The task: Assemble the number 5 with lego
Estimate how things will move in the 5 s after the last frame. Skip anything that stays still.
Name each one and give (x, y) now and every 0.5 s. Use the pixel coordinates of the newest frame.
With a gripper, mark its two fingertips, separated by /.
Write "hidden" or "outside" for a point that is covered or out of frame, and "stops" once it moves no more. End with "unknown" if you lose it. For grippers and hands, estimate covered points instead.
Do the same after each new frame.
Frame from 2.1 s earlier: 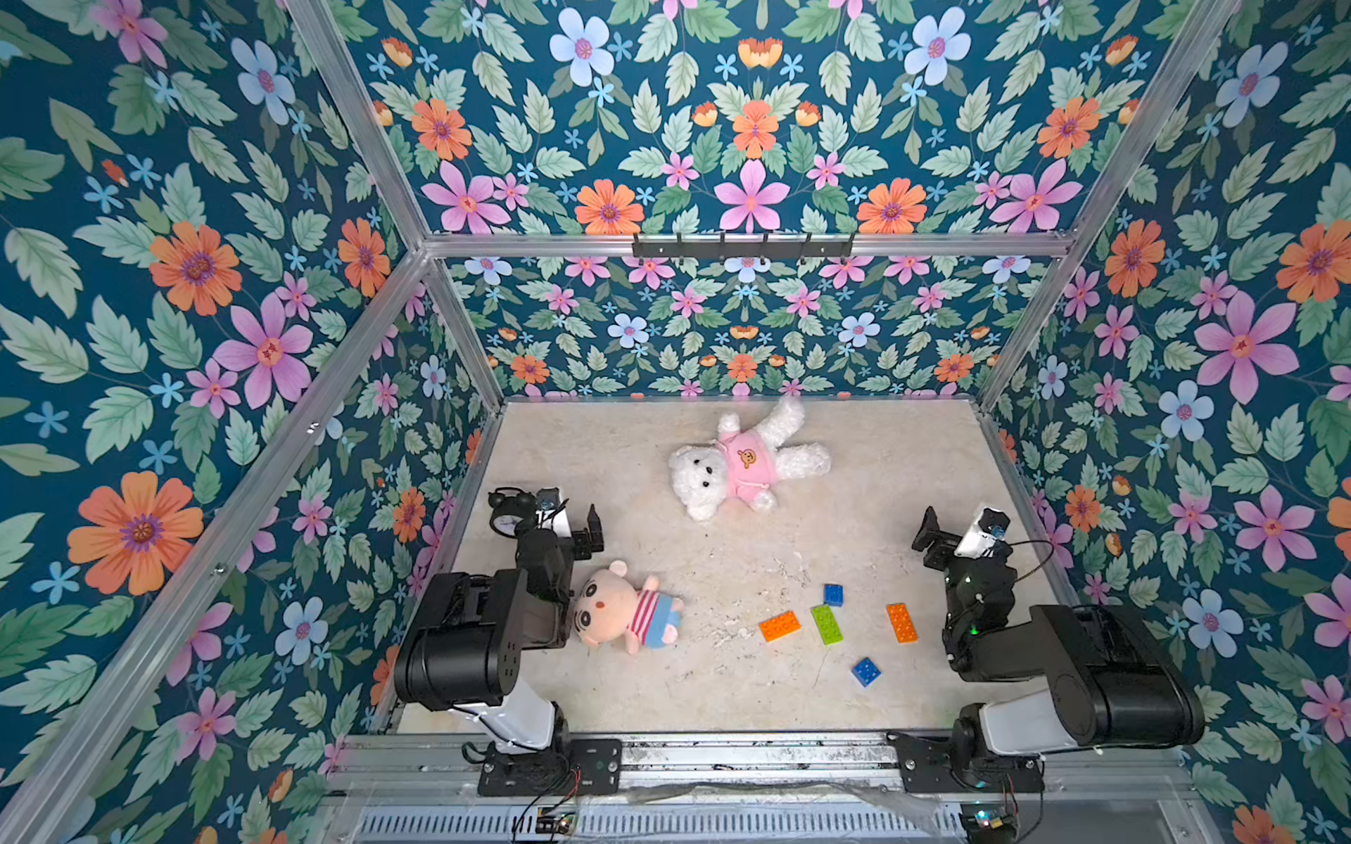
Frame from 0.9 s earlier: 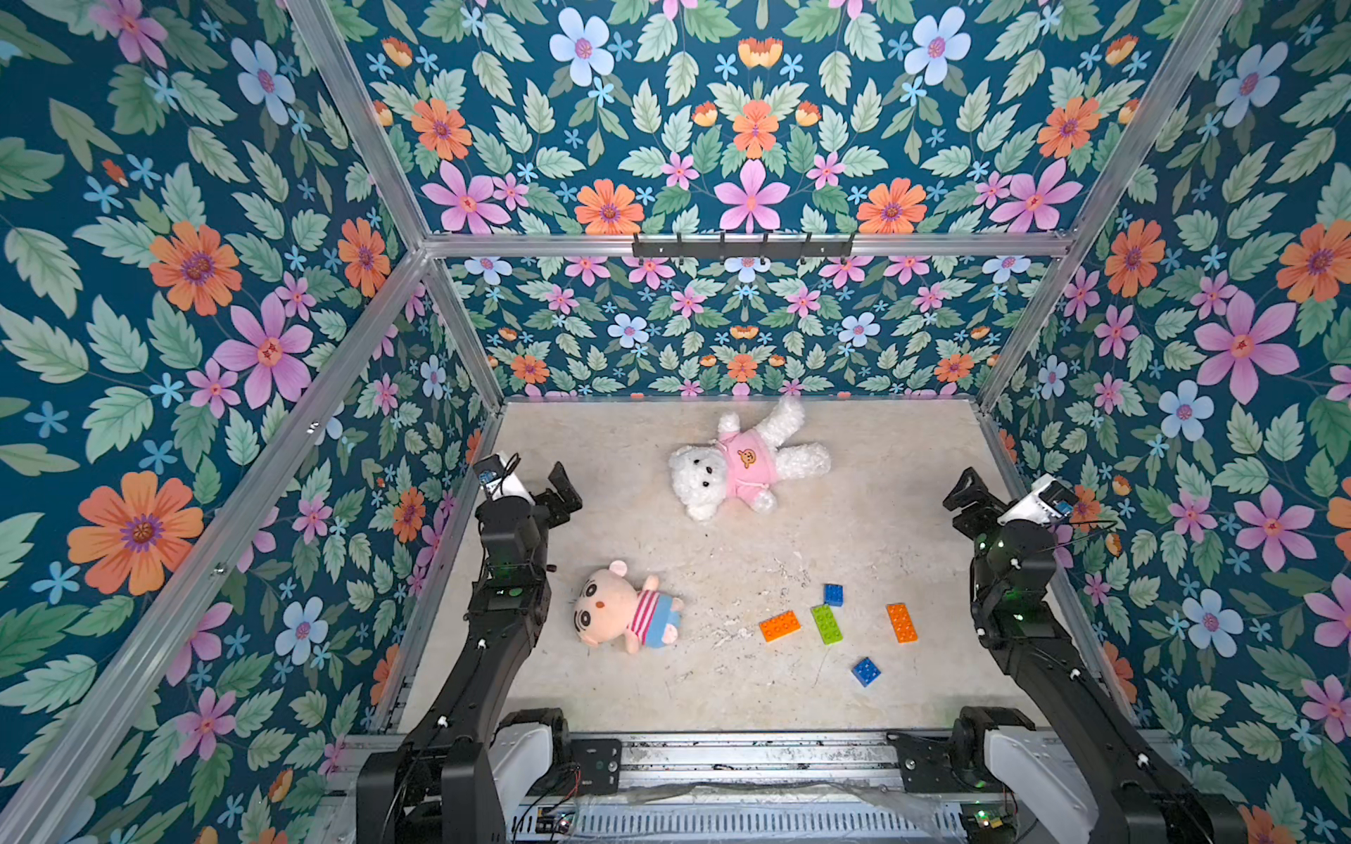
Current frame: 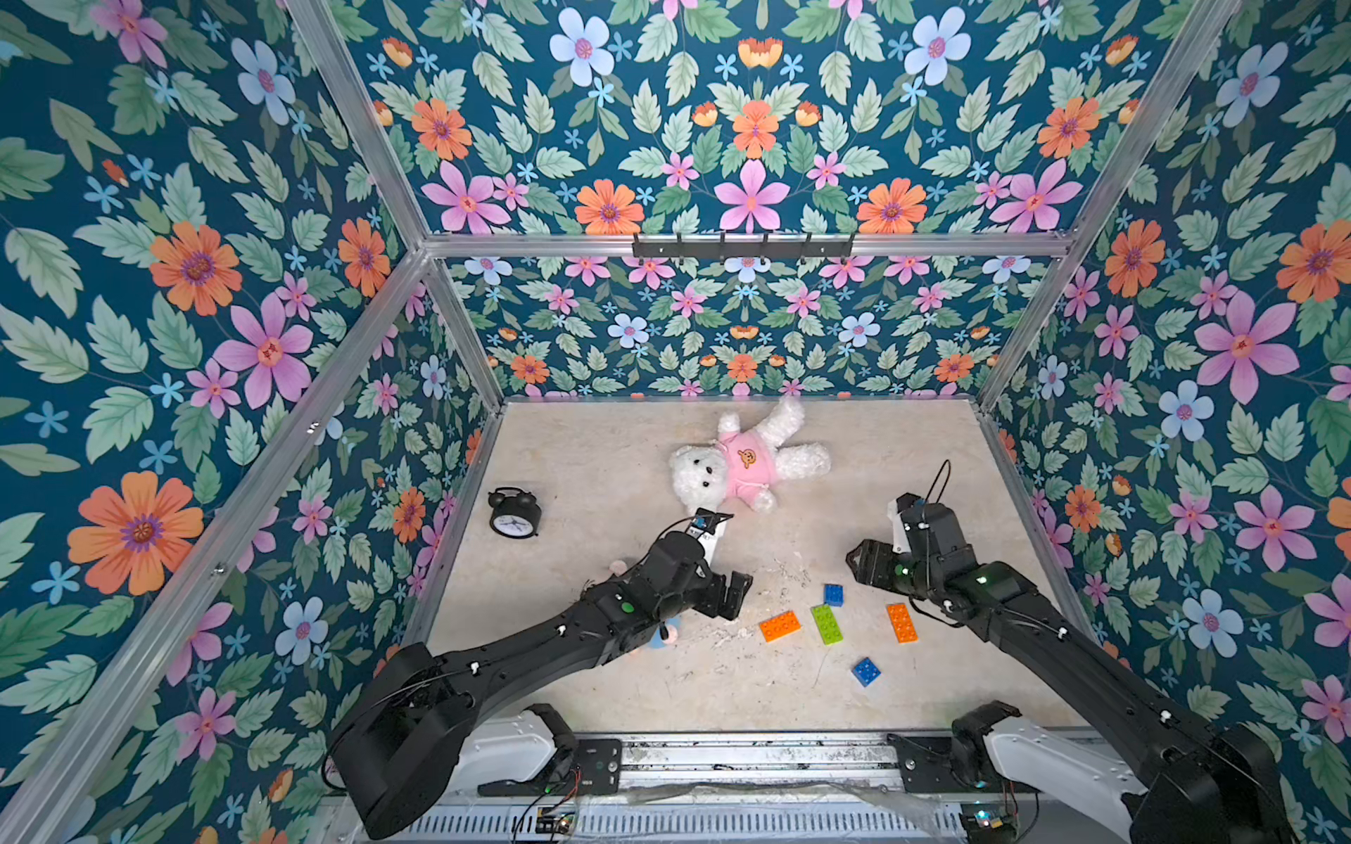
left gripper: (752, 578)/(735, 614) (764, 610)/(749, 644) (729, 590)/(720, 631) (730, 586)/(722, 628) (729, 585)/(722, 627) (735, 591)/(727, 632) (740, 592)/(733, 635) (739, 591)/(733, 635) (736, 591)/(730, 635) (722, 584)/(722, 629) (708, 581)/(711, 626)
right gripper: (853, 578)/(851, 551) (834, 625)/(838, 595) (791, 634)/(782, 610) (784, 638)/(775, 614) (771, 632)/(774, 608) (827, 592)/(826, 564) (826, 602)/(831, 577) (821, 603)/(830, 582) (808, 610)/(813, 588) (771, 619)/(775, 596) (749, 626)/(753, 602)

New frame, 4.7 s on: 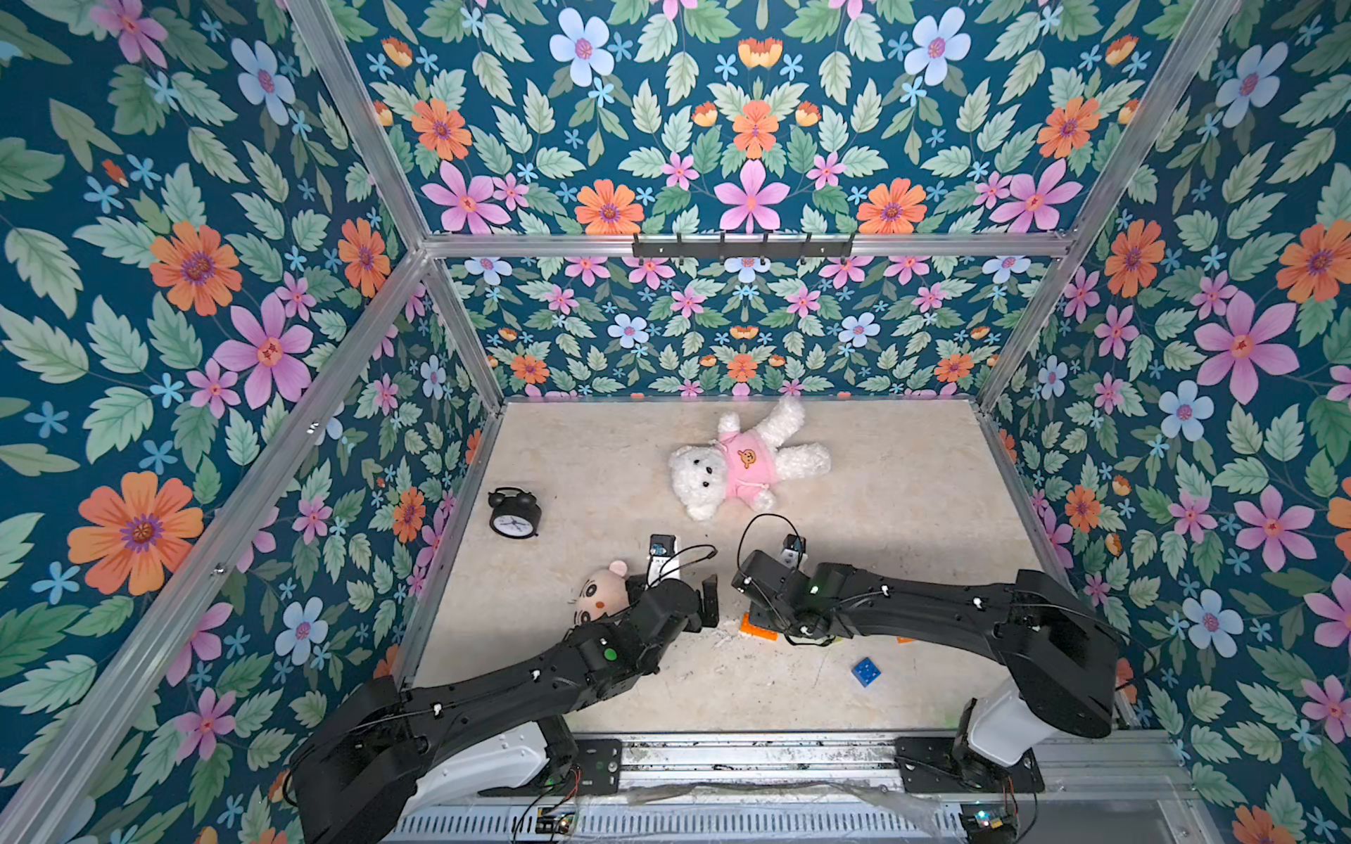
left gripper: (713, 578)/(716, 625) (703, 583)/(707, 628) (698, 584)/(702, 629) (695, 584)/(699, 631) (695, 584)/(699, 631) (695, 584)/(699, 631) (703, 584)/(703, 631) (752, 599)/(743, 637) (756, 599)/(745, 633) stops

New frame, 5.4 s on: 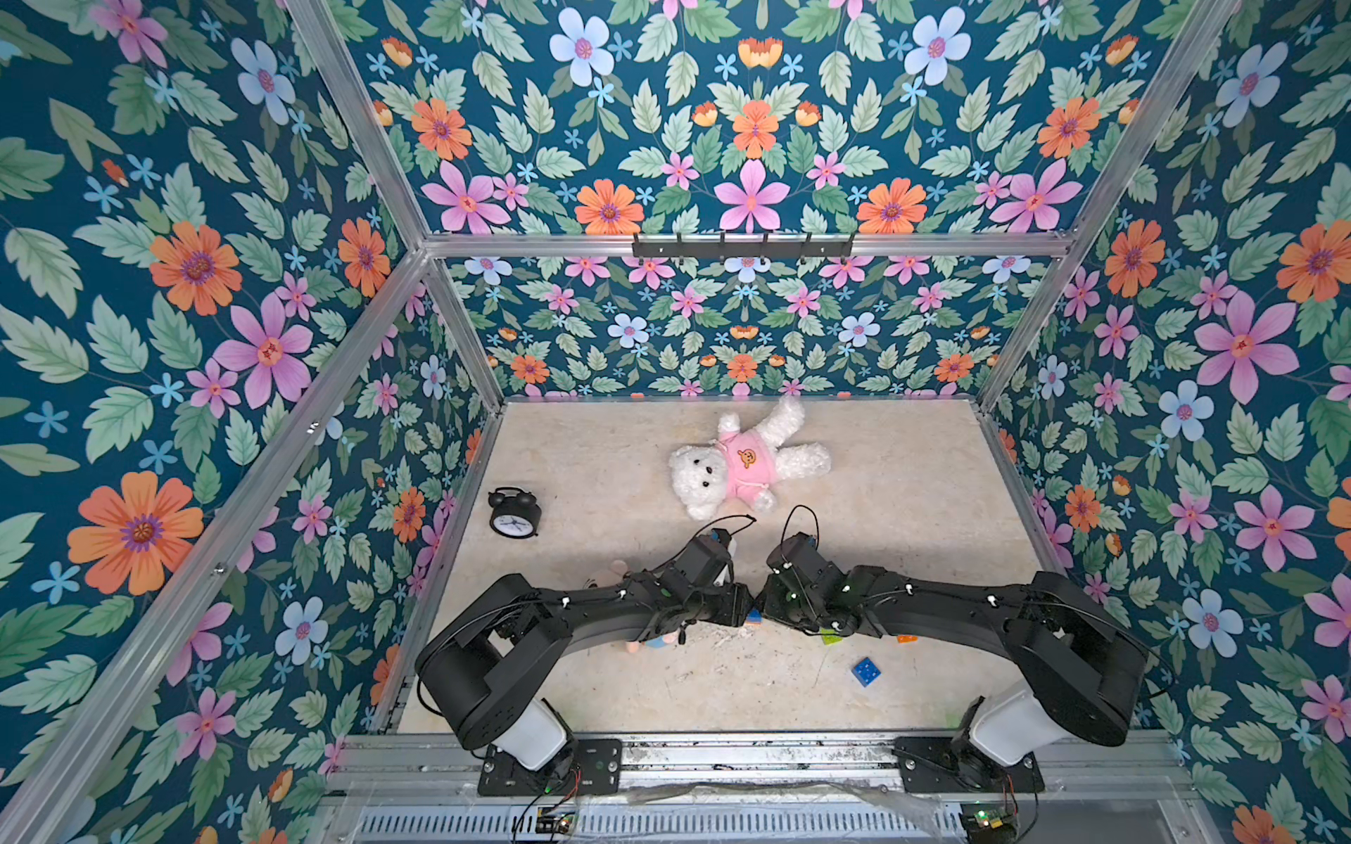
right gripper: (758, 616)/(760, 597) (761, 616)/(763, 597) (759, 621)/(757, 604) (755, 625)/(753, 607) (768, 633)/(764, 612) (779, 635)/(775, 614) (778, 635)/(774, 615) (775, 635)/(771, 616) (786, 631)/(782, 610) (822, 619)/(820, 594) (819, 630)/(816, 600)

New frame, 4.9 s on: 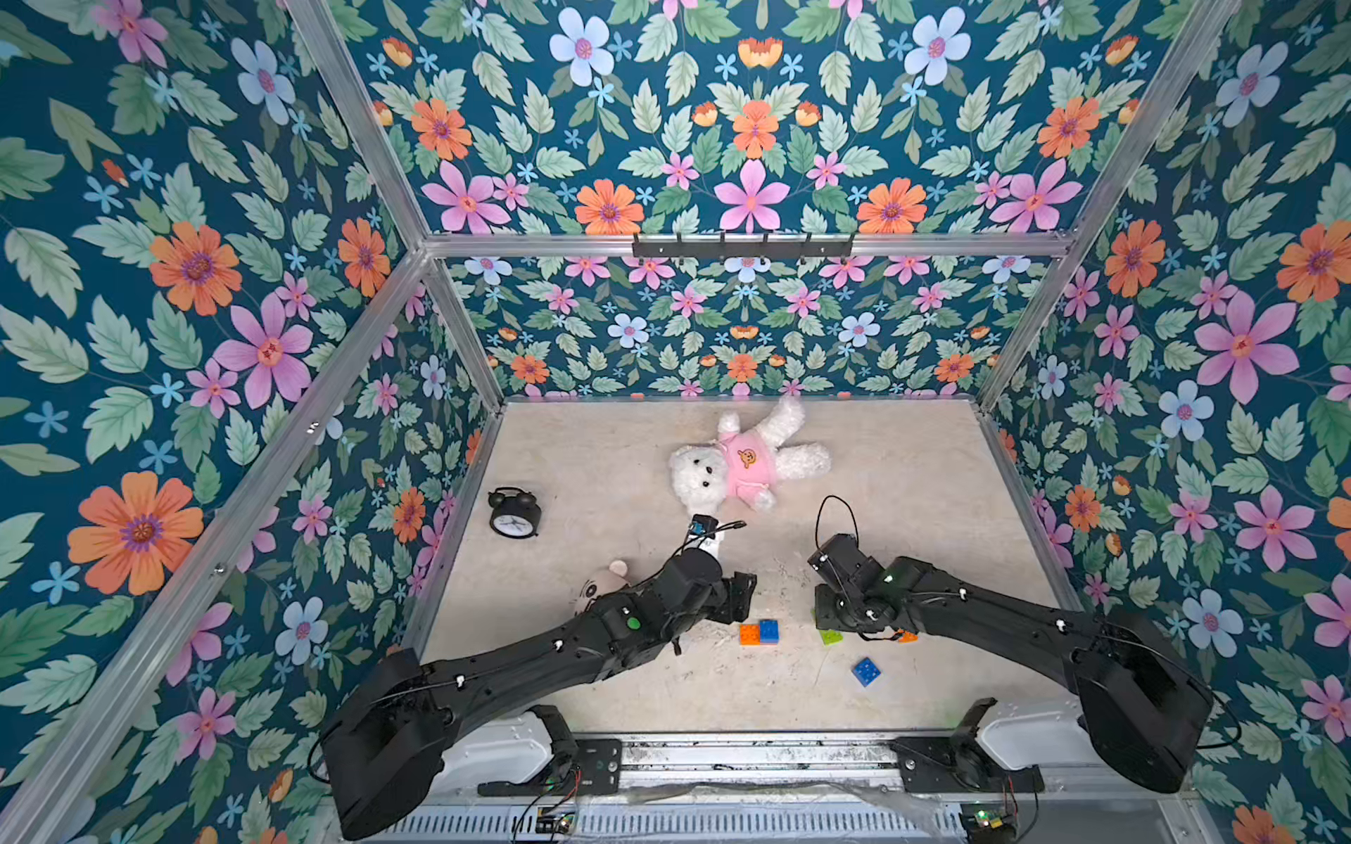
lime green lego brick: (825, 622) hidden hidden hidden hidden hidden (793, 593) (772, 601) (769, 603) (763, 609) (759, 617)
left gripper: (756, 578)/(745, 618) (751, 576)/(742, 617) (746, 573)/(739, 617) (742, 572)/(737, 617) (741, 574)/(737, 618) (736, 573)/(732, 617) (730, 573)/(725, 616) (729, 579)/(714, 613) (749, 580)/(727, 609) (712, 580)/(700, 615) (688, 577)/(681, 614)
right gripper: (819, 629)/(817, 599) (817, 633)/(814, 602) (814, 637)/(810, 604) (812, 639)/(807, 605) (811, 637)/(804, 603) (807, 631)/(796, 595) (805, 630)/(785, 592) (809, 644)/(766, 604) (811, 646)/(765, 608) (802, 646)/(761, 609) (793, 642)/(760, 611)

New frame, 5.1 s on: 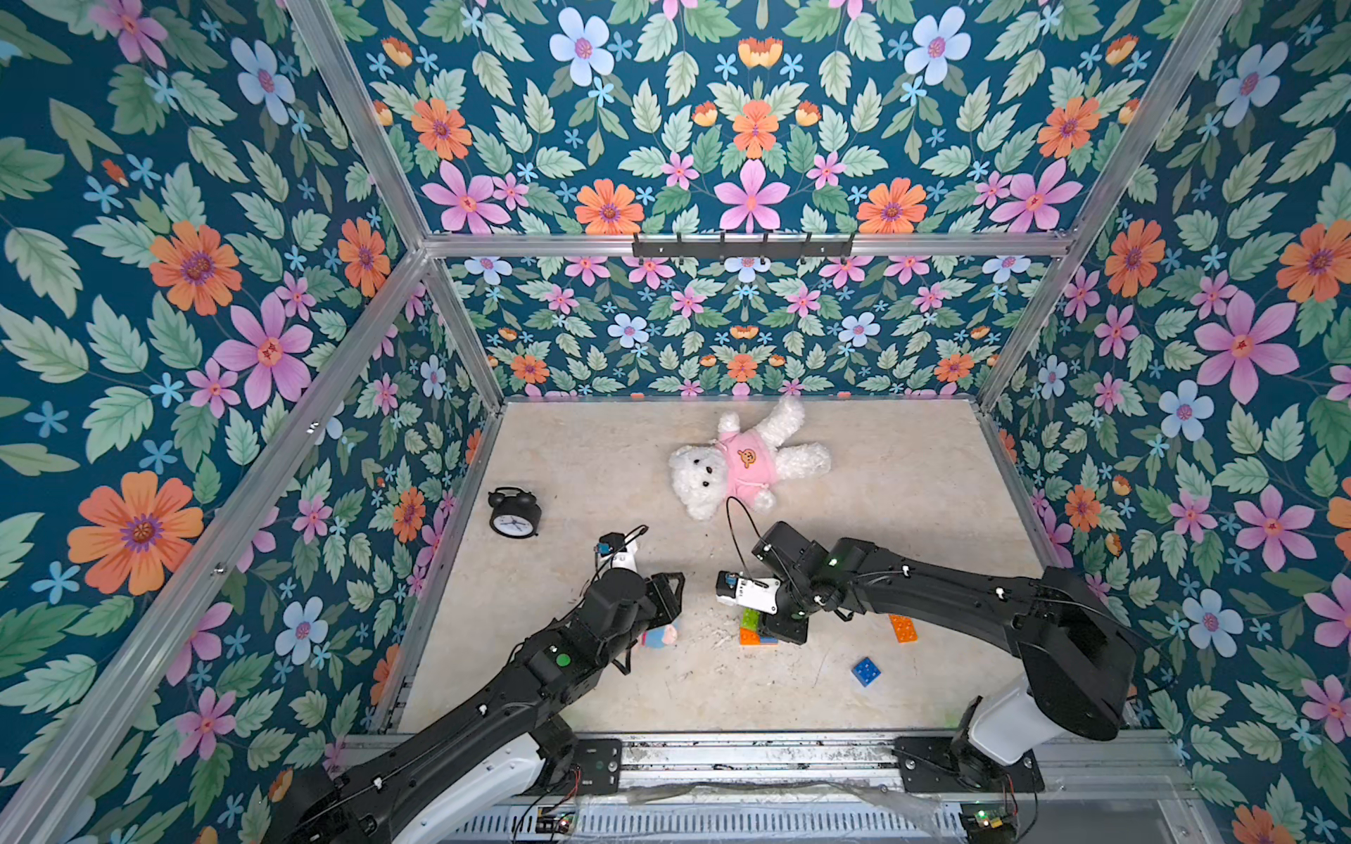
left gripper: (684, 576)/(678, 614) (682, 576)/(678, 616) (682, 578)/(678, 616) (683, 576)/(679, 614) (685, 573)/(681, 611) (686, 572)/(682, 611) (696, 571)/(690, 610) (730, 588)/(720, 622) (752, 606)/(742, 637) stops

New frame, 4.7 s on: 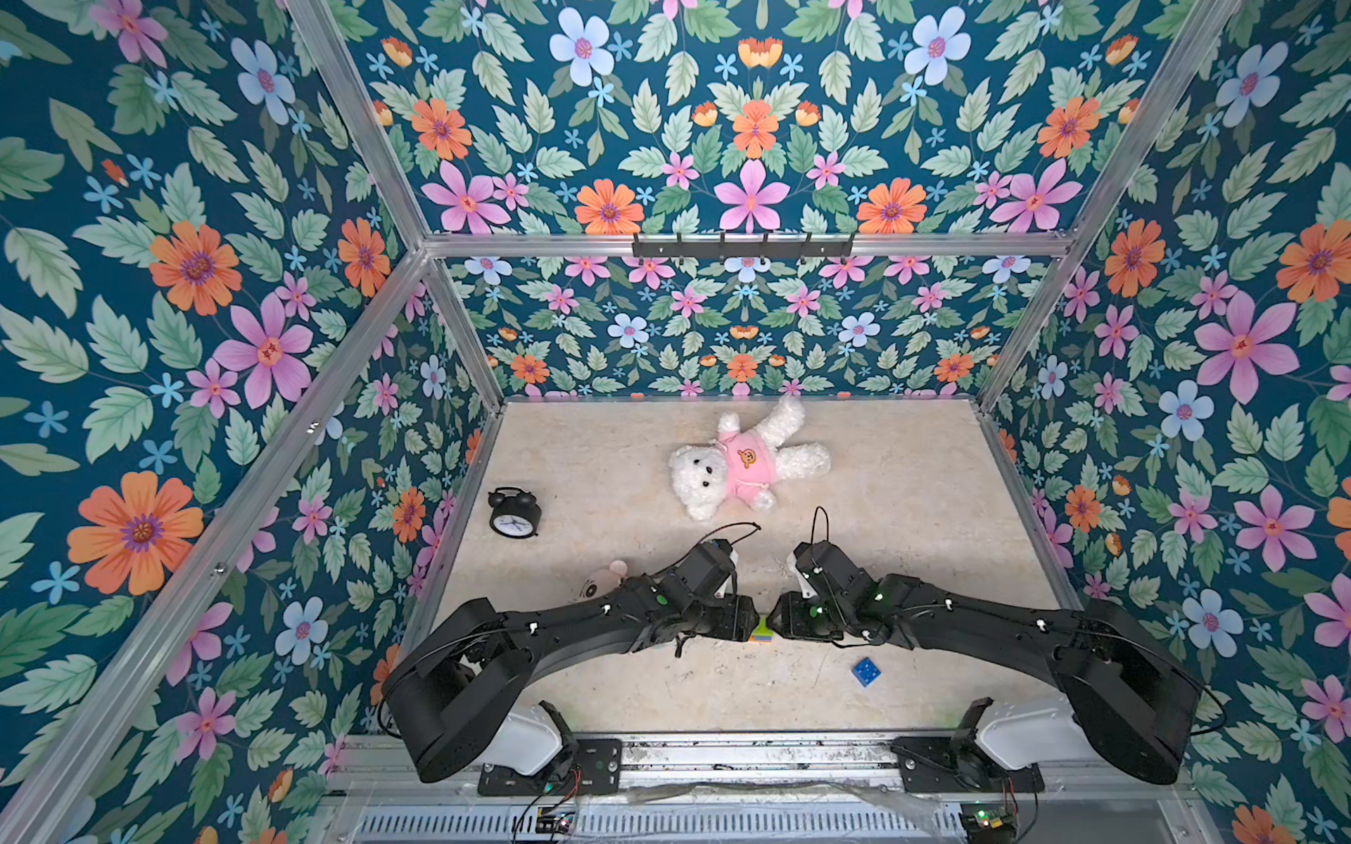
orange lego brick: (760, 631) (760, 631) (761, 630) (766, 628) (772, 625) (773, 625) hidden hidden hidden hidden (762, 595)
lime green lego brick: (760, 627) (761, 625) (763, 624) (769, 620) (776, 617) (777, 616) (775, 616) hidden (762, 596) stops
left gripper: (758, 608)/(749, 639) (758, 609)/(748, 641) (757, 608)/(746, 640) (751, 596)/(742, 630) (746, 585)/(738, 620) (728, 577)/(721, 617) (712, 569)/(708, 613) (703, 566)/(701, 612) (708, 568)/(706, 612) (731, 572)/(724, 612) (744, 574)/(734, 612)
right gripper: (775, 635)/(768, 614) (772, 633)/(766, 613) (773, 631)/(766, 611) (784, 629)/(777, 607) (796, 627)/(787, 602) (788, 664)/(773, 640) (768, 663)/(753, 640) (750, 642)/(735, 619) (762, 634)/(747, 609) (816, 663)/(809, 634) (846, 679)/(844, 649)

